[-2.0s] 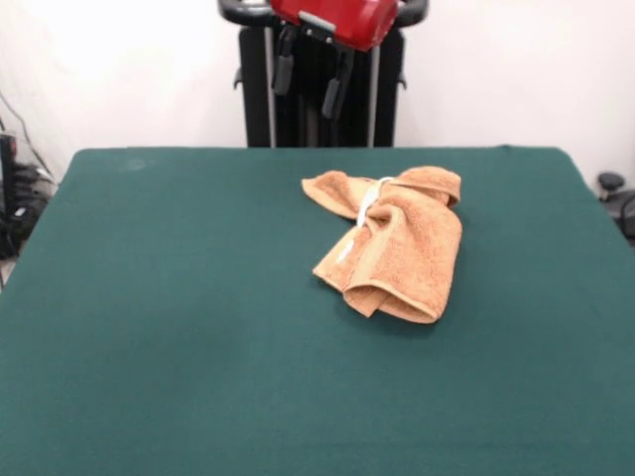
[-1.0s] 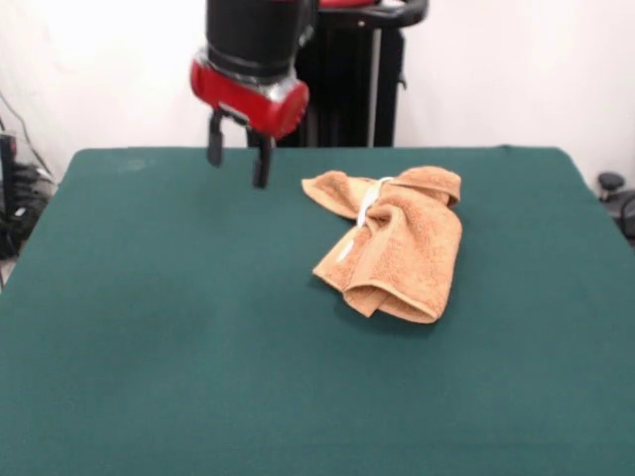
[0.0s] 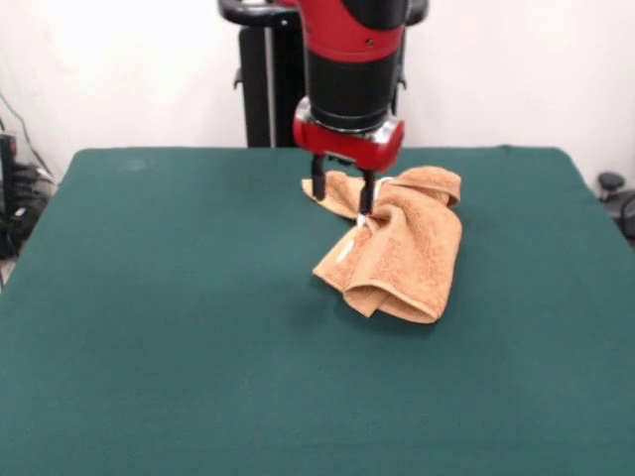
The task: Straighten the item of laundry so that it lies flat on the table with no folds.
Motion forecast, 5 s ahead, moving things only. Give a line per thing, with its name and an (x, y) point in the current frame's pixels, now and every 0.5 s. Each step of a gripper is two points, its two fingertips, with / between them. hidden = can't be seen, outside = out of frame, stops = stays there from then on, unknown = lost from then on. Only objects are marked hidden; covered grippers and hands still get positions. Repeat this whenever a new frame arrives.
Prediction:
gripper: (361, 211)/(327, 200) (378, 203)/(344, 193) (407, 207)/(375, 197) (413, 209)/(384, 198) (400, 200)/(371, 186) (388, 187)/(382, 183) (379, 173)/(379, 173) (373, 175)/(373, 175) (359, 202)/(359, 202) (355, 209)/(355, 209) (359, 208)/(359, 208)

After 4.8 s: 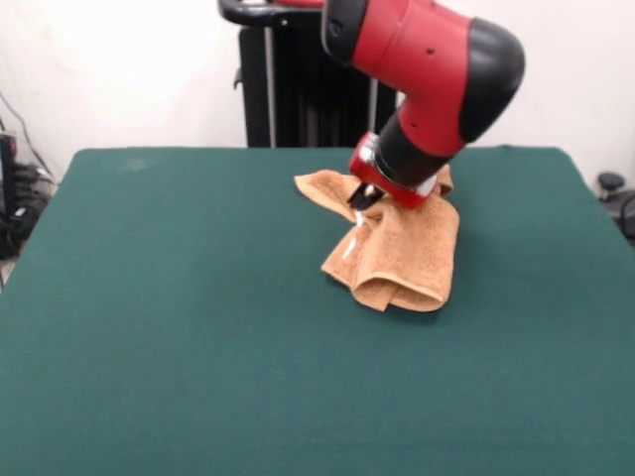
orange towel: (391, 235) (394, 235) (407, 239) (423, 245) (435, 250) (433, 251) (433, 251) (436, 249) stops
gripper: (356, 208)/(356, 208) (360, 208)/(360, 208) (379, 209)/(379, 209) (404, 210)/(403, 210) (421, 215)/(392, 202) (418, 225)/(388, 212) (418, 229)/(389, 215) (423, 222)/(395, 208) (423, 226)/(395, 211) (424, 223)/(397, 208) (430, 212)/(402, 197)

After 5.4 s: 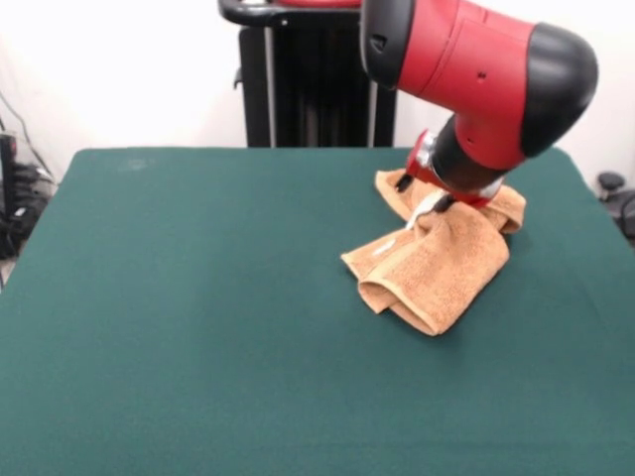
orange towel: (440, 246) (440, 246) (437, 246) (436, 246) (435, 246) (434, 246) (432, 247) (428, 248) (424, 248) (420, 249) (413, 249)
gripper: (433, 208)/(405, 192) (434, 209)/(406, 194) (424, 220)/(397, 205) (420, 218)/(395, 202) (414, 220)/(391, 202) (409, 221)/(387, 203) (406, 221)/(383, 203) (401, 222)/(379, 203) (394, 223)/(371, 204) (392, 223)/(370, 204) (380, 224)/(357, 205)

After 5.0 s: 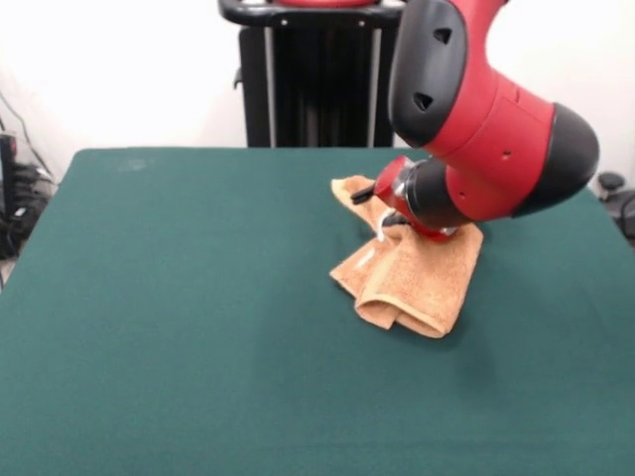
orange towel: (413, 249) (392, 247) (377, 248) (363, 251) (354, 255) (355, 256) (359, 256) (367, 260) (372, 261) (384, 244) (392, 224)
gripper: (380, 224)/(357, 205) (351, 226)/(329, 206) (328, 229)/(307, 209) (301, 245)/(292, 237) (294, 245)/(294, 245) (296, 245)/(296, 245) (302, 242)/(302, 242) (320, 231)/(320, 231) (328, 223)/(328, 223) (341, 200)/(341, 200) (366, 170)/(366, 170)

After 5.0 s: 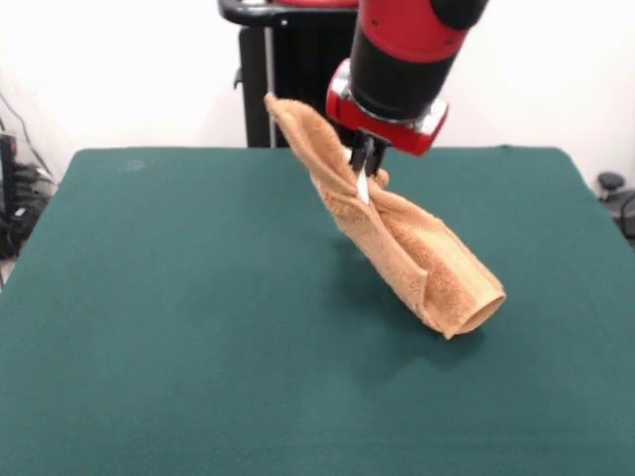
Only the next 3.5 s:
orange towel: (391, 227) (404, 198) (432, 177) (431, 193) (316, 276) (205, 330) (194, 346) (214, 354)
gripper: (364, 172)/(364, 172) (395, 130)/(395, 130) (420, 80)/(420, 80) (408, 46)/(408, 46) (300, 158)/(300, 158) (171, 238)/(171, 238) (192, 278)/(192, 278) (248, 249)/(248, 249)

